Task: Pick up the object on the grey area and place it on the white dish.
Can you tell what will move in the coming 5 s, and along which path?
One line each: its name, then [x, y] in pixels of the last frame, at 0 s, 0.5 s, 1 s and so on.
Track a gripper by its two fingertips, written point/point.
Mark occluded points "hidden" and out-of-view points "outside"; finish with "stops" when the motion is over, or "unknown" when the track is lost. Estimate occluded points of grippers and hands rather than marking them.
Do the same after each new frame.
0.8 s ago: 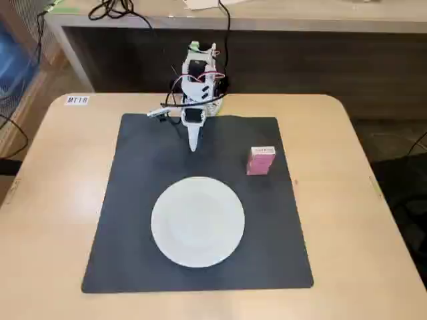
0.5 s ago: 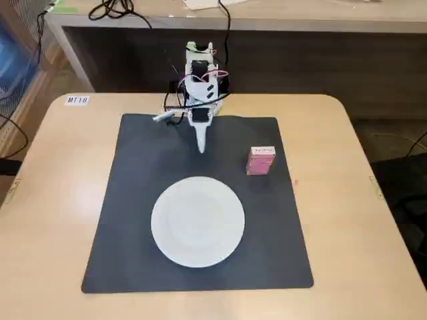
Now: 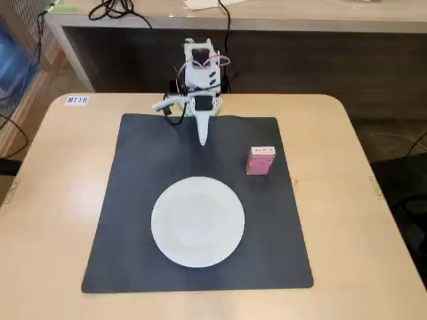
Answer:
white robot gripper: [203, 145]/[203, 141] [252, 127]/[250, 124] [280, 124]/[277, 120] [277, 143]/[275, 137] [272, 158]/[268, 148] [266, 176]/[262, 156] [261, 175]/[258, 161] [244, 184]/[241, 173] [223, 198]/[220, 188] [202, 212]/[200, 202] [205, 224]/[200, 203]

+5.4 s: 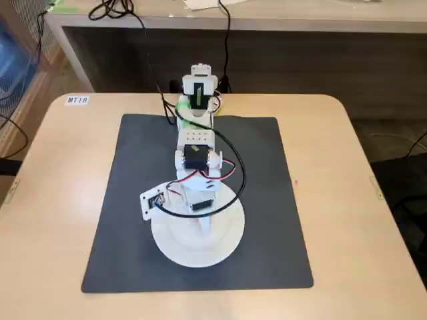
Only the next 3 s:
white robot gripper: [207, 233]/[200, 204] [210, 233]/[199, 199] [208, 201]/[200, 174] [194, 126]/[195, 120] [195, 140]/[195, 136] [197, 148]/[197, 144] [198, 153]/[198, 149]

